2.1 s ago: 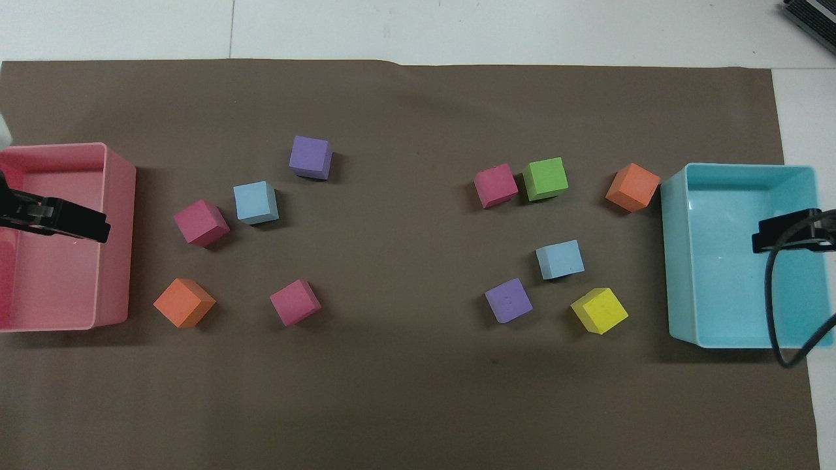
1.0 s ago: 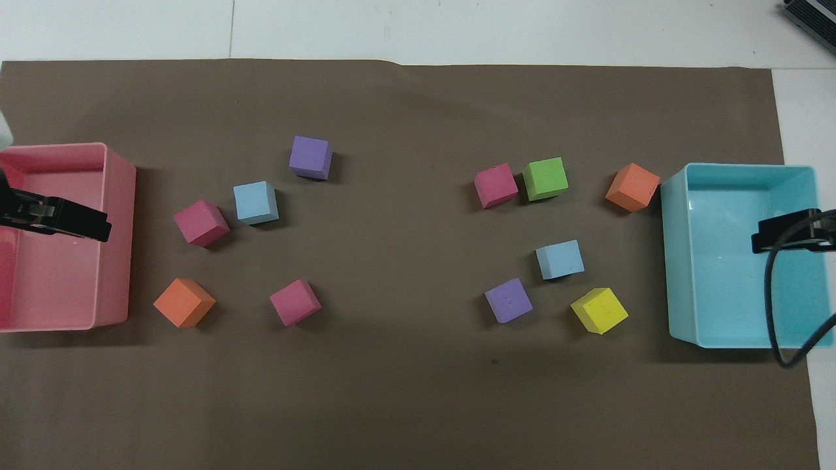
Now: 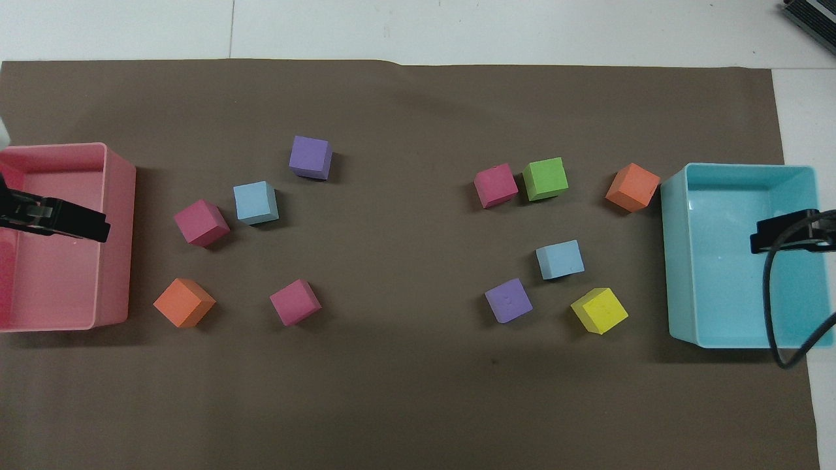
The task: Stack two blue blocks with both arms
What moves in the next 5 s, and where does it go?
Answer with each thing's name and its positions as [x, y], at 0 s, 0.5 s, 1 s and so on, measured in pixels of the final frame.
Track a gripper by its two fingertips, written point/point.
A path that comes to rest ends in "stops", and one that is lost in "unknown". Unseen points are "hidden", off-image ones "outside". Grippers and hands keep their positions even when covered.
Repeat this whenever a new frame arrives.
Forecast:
light blue block: [559, 260] [559, 260] [559, 260] [559, 260] [559, 260] [559, 260] [559, 257] [561, 241] [566, 226] hidden hidden
robot's right gripper: [826, 244]/[746, 241] [712, 229]/[648, 231] [628, 229]/[575, 233] [587, 243]/[540, 250] [581, 252]/[537, 259] [579, 258]/[537, 266] [569, 260]/[541, 264] [577, 242]/[547, 246] [571, 230]/[538, 233] [497, 226]/[464, 226] [435, 229]/[404, 228]

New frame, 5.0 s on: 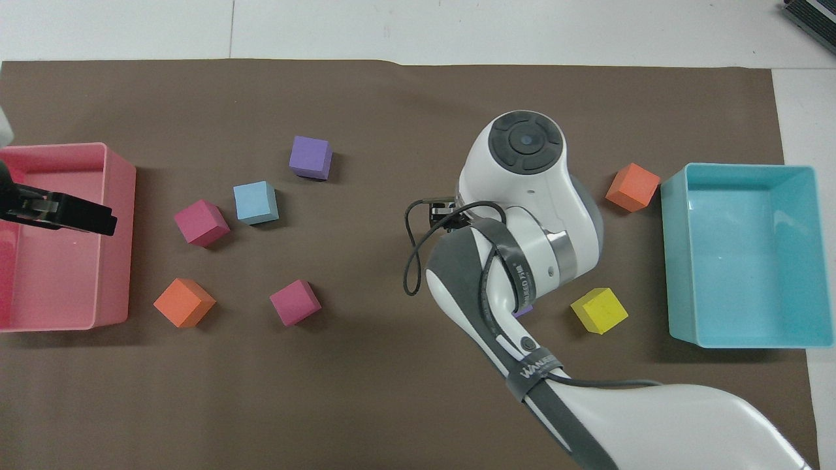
robot's left gripper: [106, 224]/[27, 212] [106, 224]/[27, 212] [106, 225]/[27, 213] [106, 225]/[27, 213] [105, 225]/[26, 213] [105, 225]/[26, 213] [106, 222]/[27, 210] [106, 220]/[27, 209] [114, 194]/[36, 183] [172, 175]/[104, 166] [211, 194]/[153, 186]
robot's right gripper: [433, 229]/[402, 228] [411, 234]/[381, 233] [412, 243]/[383, 242] [414, 246]/[383, 246] [417, 240]/[370, 240] [439, 222]/[388, 219] [468, 211]/[419, 208] [453, 216]/[429, 215] [434, 231]/[434, 231] stops

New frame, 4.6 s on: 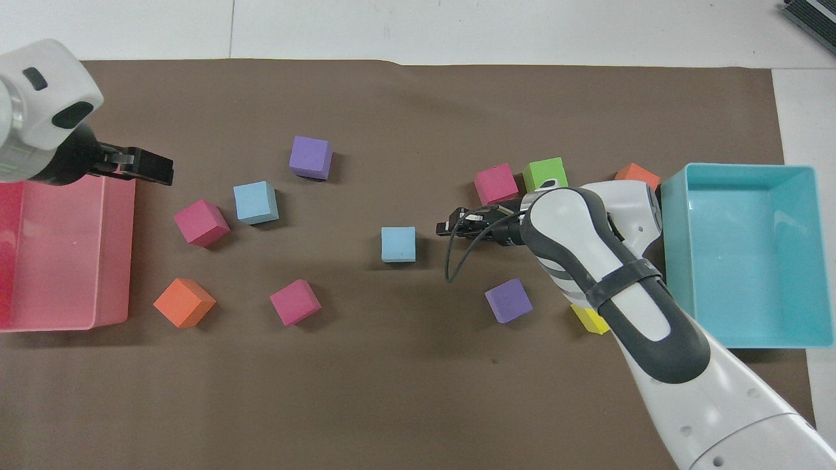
light blue block: [256, 202] [256, 202] [256, 202] [256, 202] [256, 202] [256, 202] [251, 196] [257, 197] [301, 211] [366, 226] hidden
robot's left gripper: [188, 179]/[125, 171] [224, 193]/[168, 189] [261, 189]/[212, 190] [267, 193]/[219, 196] [275, 202]/[230, 205] [272, 202]/[238, 206] [263, 193]/[234, 196] [275, 202]/[243, 202] [346, 217]/[314, 215] [389, 225]/[358, 224] [409, 232]/[379, 232]
robot's right gripper: [436, 230]/[436, 230] [429, 236]/[429, 236] [426, 242]/[426, 242] stops

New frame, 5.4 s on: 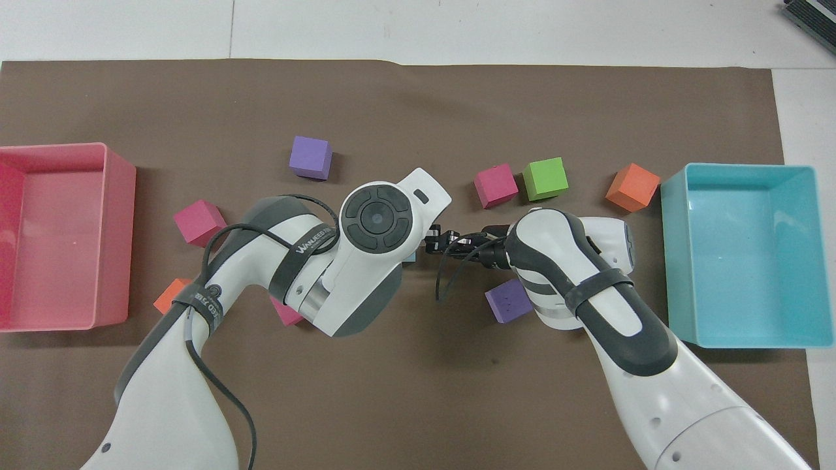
robot's left gripper: [414, 236]/[383, 236] [413, 240]/[384, 239] [412, 243]/[382, 242] [410, 244]/[381, 244] [413, 243]/[378, 243] [415, 238]/[374, 240] [402, 226]/[351, 230] [370, 232]/[313, 238] [297, 235]/[234, 234] [225, 240]/[159, 235] [136, 215]/[62, 209]
robot's right gripper: [427, 248]/[427, 248] [427, 248]/[427, 248] [427, 248]/[427, 248] [427, 248]/[427, 248] [427, 248]/[427, 248] [427, 248]/[427, 248] [428, 247]/[428, 247] [431, 241]/[431, 240] [440, 231]/[440, 231] [477, 224]/[465, 224] [553, 216]/[515, 222]

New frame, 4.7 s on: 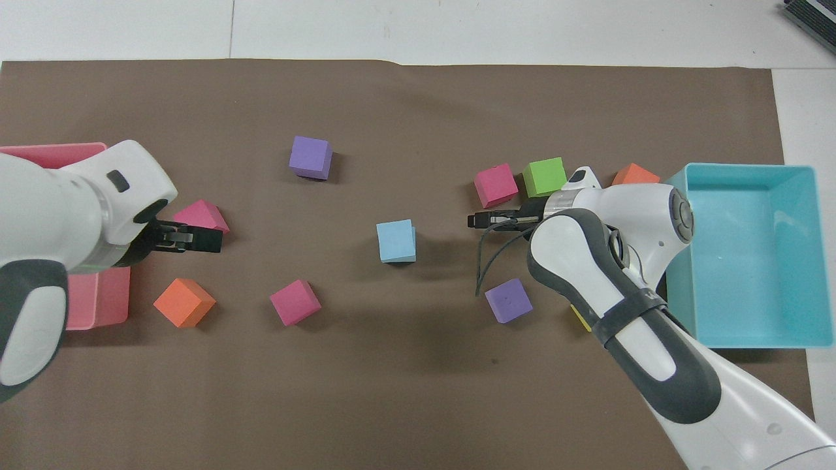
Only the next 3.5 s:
robot's left gripper: [180, 233]/[110, 228] [141, 197]/[67, 189] [140, 212]/[66, 204] [136, 225]/[60, 215] [128, 234]/[51, 224] stops
robot's right gripper: [501, 219]/[477, 220] [595, 217]/[552, 222] [676, 215]/[622, 213] [775, 219]/[713, 210] [804, 222]/[732, 217] outside/[763, 234] outside/[765, 256] outside/[758, 241]

